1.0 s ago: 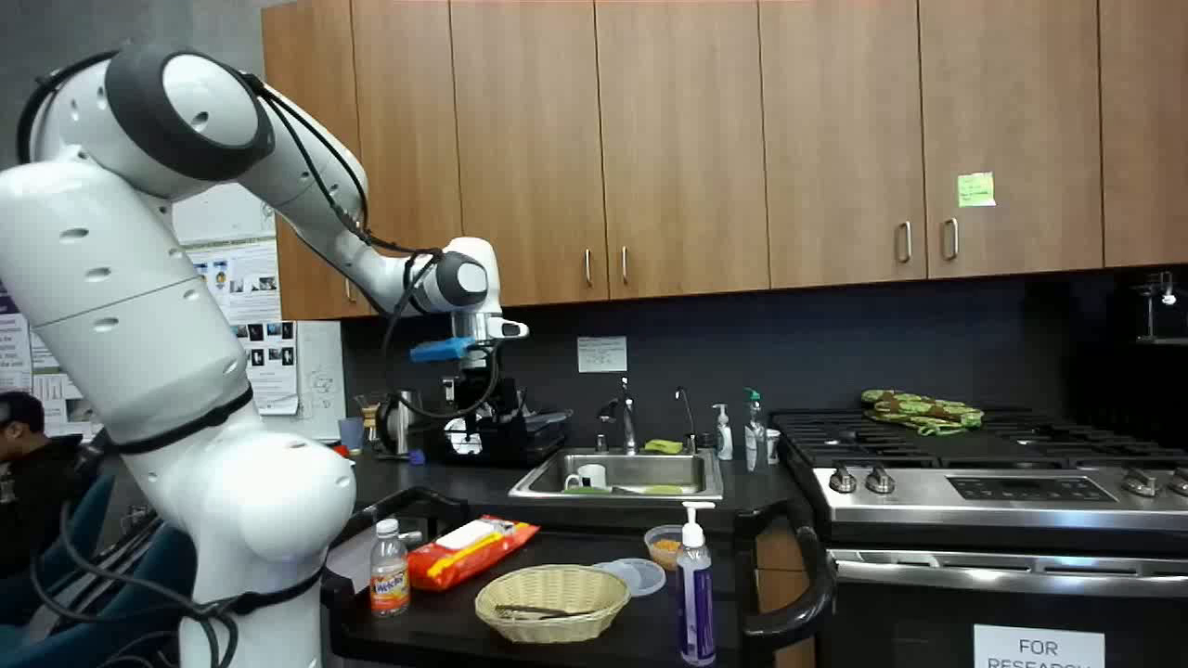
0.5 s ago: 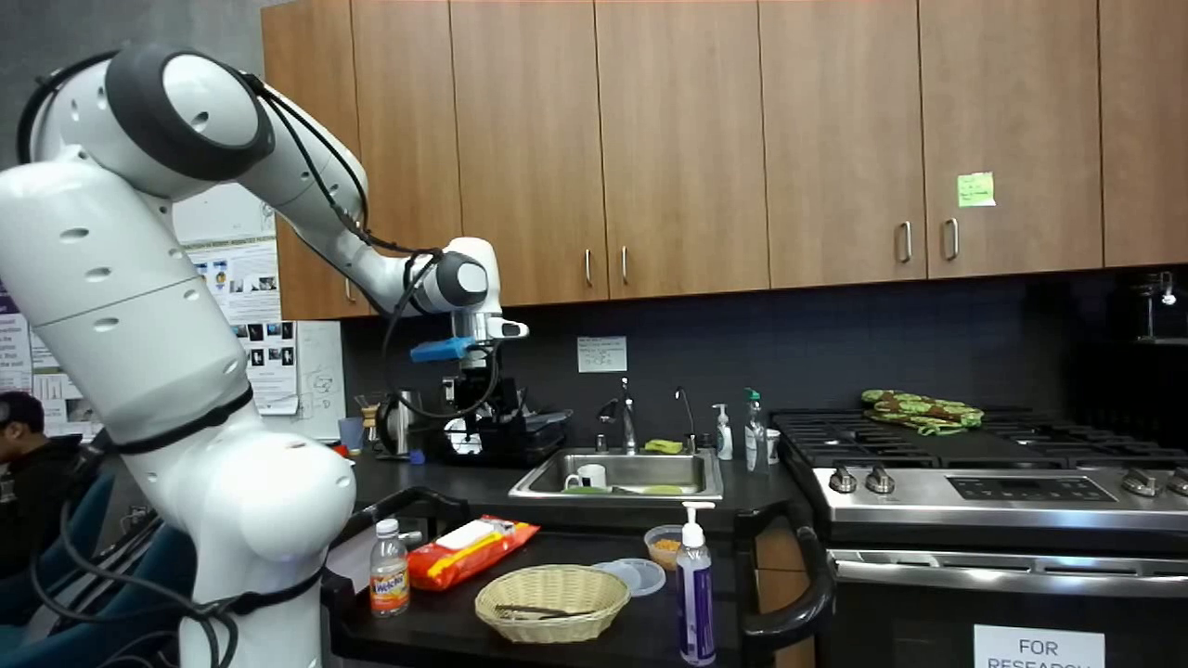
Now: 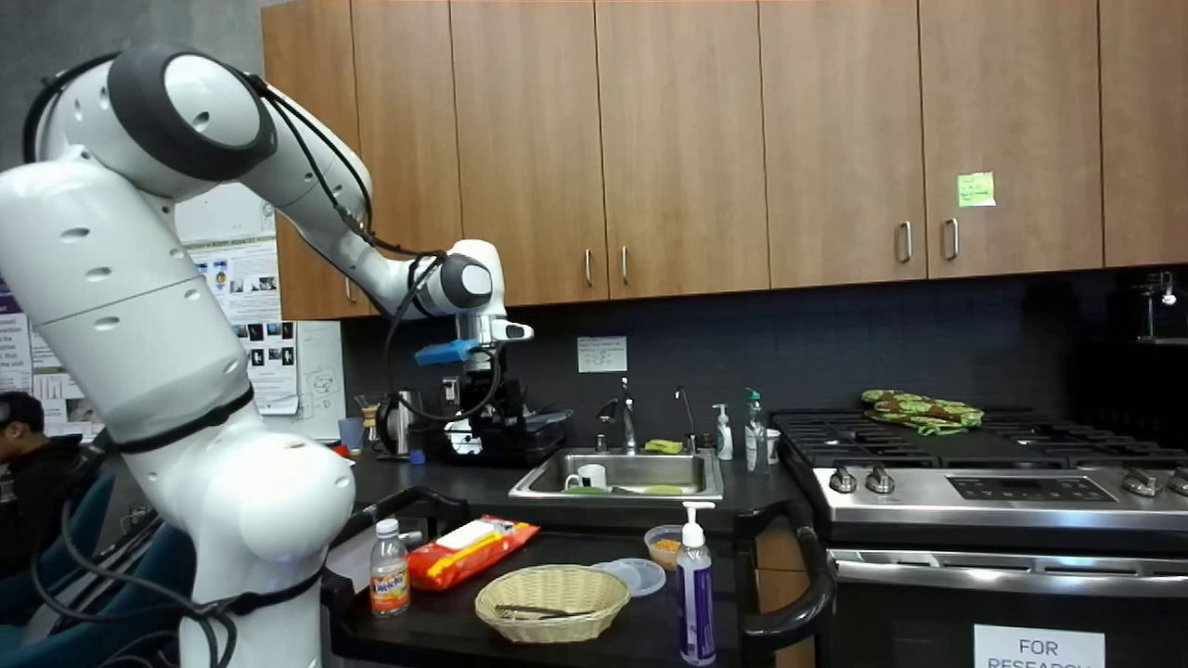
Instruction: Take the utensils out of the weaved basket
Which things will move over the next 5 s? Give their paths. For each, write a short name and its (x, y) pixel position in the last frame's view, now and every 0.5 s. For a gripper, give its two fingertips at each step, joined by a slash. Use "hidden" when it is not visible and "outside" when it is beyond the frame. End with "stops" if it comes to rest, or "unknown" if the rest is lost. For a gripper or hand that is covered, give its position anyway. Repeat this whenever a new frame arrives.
black-handled scissors: (544, 614) (544, 614) (544, 614) (544, 614) (544, 614) (544, 614) (544, 613) (544, 613) (543, 614) (542, 613) (535, 579)
gripper: (509, 440)/(480, 438) (530, 462)/(505, 457) (539, 514)/(521, 503) (537, 556)/(523, 540) (538, 586)/(526, 566) (545, 608)/(530, 587) (550, 614)/(535, 593) (554, 624)/(542, 605) (553, 627)/(546, 617) (548, 623)/(546, 620) (548, 606)/(546, 603)

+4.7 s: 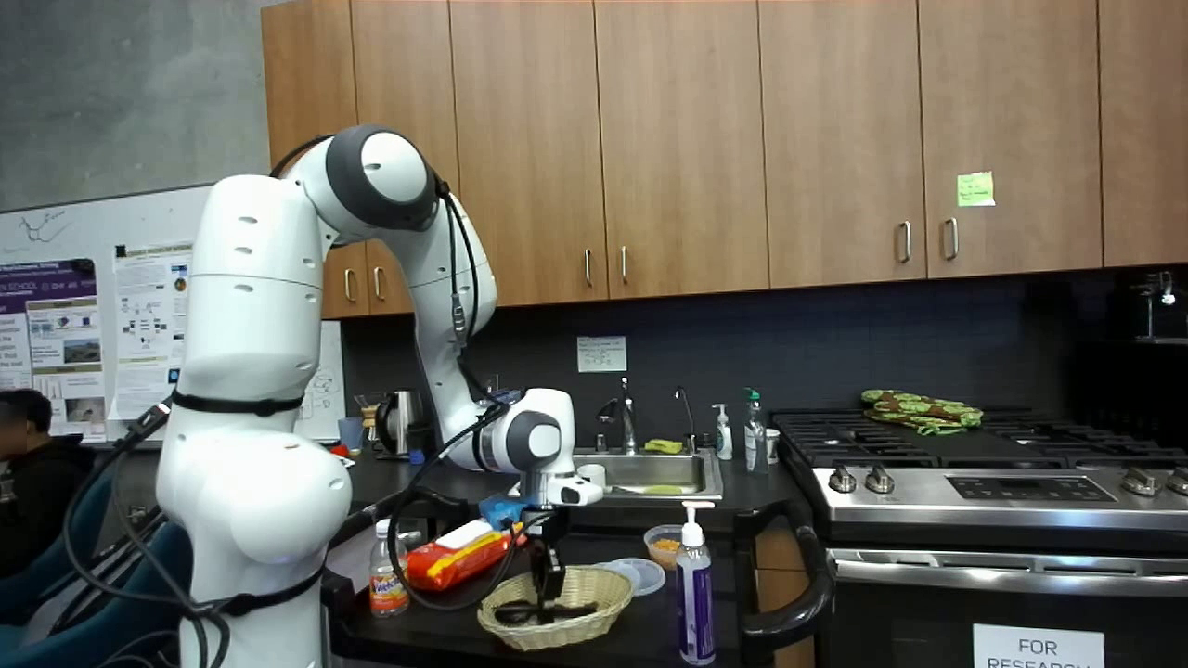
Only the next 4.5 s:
black-handled scissors: (542, 612) (531, 562) (520, 512) (527, 502) (545, 508) (561, 519) (569, 529) (571, 536) stops
gripper: (548, 622)/(546, 619) (548, 582)/(546, 579) (531, 522)/(528, 520) (533, 508)/(530, 507) (553, 515)/(551, 513) (568, 524)/(567, 522) (576, 532)/(576, 530) (577, 535)/(578, 528) (566, 525)/(564, 511) (545, 493)/(531, 484)

